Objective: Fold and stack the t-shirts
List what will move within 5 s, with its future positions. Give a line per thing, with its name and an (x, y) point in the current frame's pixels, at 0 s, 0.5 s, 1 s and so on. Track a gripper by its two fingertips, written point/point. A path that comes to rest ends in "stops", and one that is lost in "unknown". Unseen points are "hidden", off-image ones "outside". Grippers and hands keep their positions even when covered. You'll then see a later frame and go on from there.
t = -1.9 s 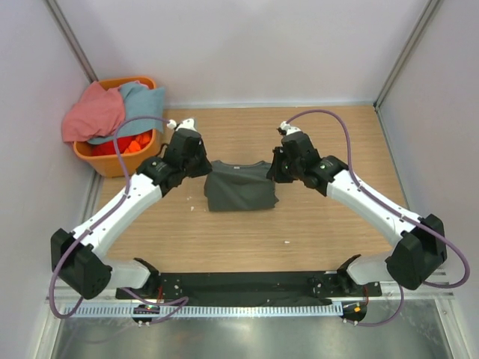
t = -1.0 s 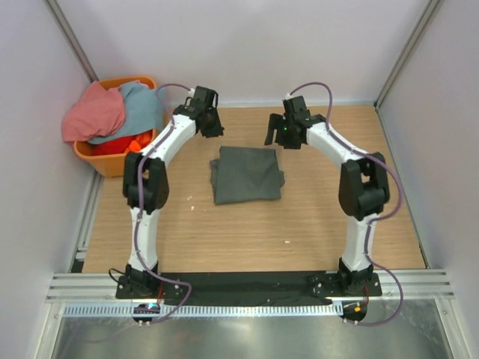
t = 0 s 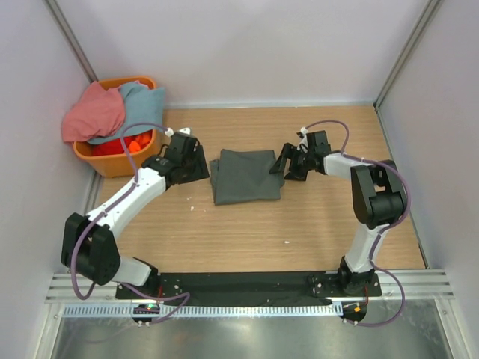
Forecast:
robot's left gripper: (194, 177)/(208, 174) (198, 182)/(210, 178) (196, 186)/(208, 183) (195, 188)/(207, 184) (191, 193)/(203, 190) (190, 193)/(202, 189) (196, 183)/(207, 180) (221, 156)/(230, 154) (224, 158)/(224, 158) (214, 152)/(214, 152) (212, 166)/(213, 165)
robot's right gripper: (271, 172)/(285, 178) (266, 172)/(281, 177) (265, 176)/(280, 180) (269, 170)/(286, 173) (267, 174)/(273, 176) (253, 171)/(254, 171) (259, 181)/(260, 181) (260, 180)/(261, 181) (260, 181)/(261, 181) (262, 178)/(263, 178) (268, 174)/(273, 177)

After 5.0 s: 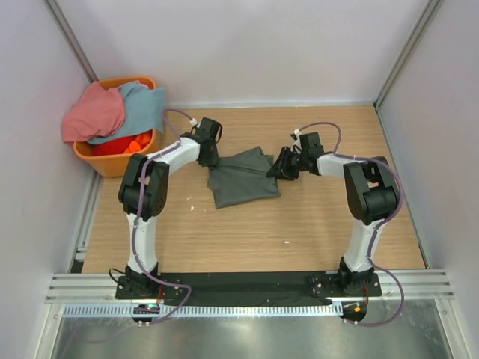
robot's left gripper: (211, 165)/(214, 164) (200, 156)/(217, 152) (213, 186)/(227, 184) (217, 196)/(230, 194) (213, 201)/(230, 200) (209, 213)/(225, 212) (214, 214)/(228, 212) (217, 213)/(228, 212) (221, 211)/(227, 211) stops
robot's right gripper: (268, 174)/(273, 177) (271, 159)/(282, 164) (259, 149)/(260, 149) (273, 152)/(273, 153) (270, 149)/(278, 152) (258, 150)/(265, 153) (252, 154)/(257, 156) (256, 152)/(263, 155) (254, 154)/(257, 155) (259, 155)/(259, 155) (261, 151)/(261, 151)

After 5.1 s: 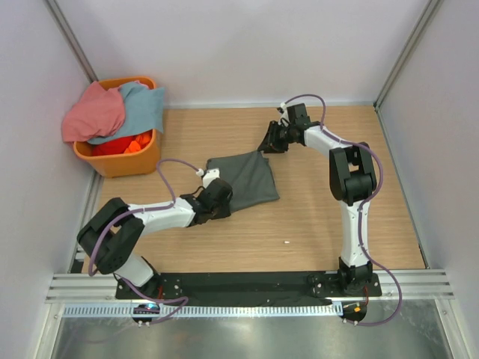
dark grey t-shirt: (241, 182) (240, 182) (240, 182) (240, 182) (254, 168) (280, 148) (321, 130) (342, 125) (346, 124) stops
robot's left gripper: (222, 211)/(228, 211) (204, 203)/(225, 200) (157, 204)/(184, 198) (146, 209)/(174, 202) (143, 208)/(172, 202) (146, 207)/(174, 202) (149, 207)/(178, 203) (150, 207)/(178, 203) (147, 207)/(175, 202) stops
robot's right gripper: (259, 150)/(265, 152) (264, 144)/(279, 149) (263, 162)/(277, 168) (262, 169)/(266, 171) (264, 167)/(265, 167) (306, 135)/(306, 135) (349, 125)/(349, 126) (366, 115)/(389, 117) (354, 87)/(374, 96) (303, 126)/(303, 126) (313, 133)/(313, 133)

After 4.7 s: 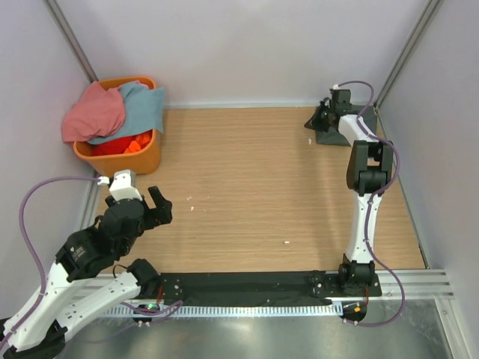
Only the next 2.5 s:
robot's right gripper: (305, 126)/(305, 126) (317, 136)/(317, 136) (322, 136)/(322, 136) (285, 126)/(298, 129) (290, 143)/(310, 143) (327, 156)/(351, 160)

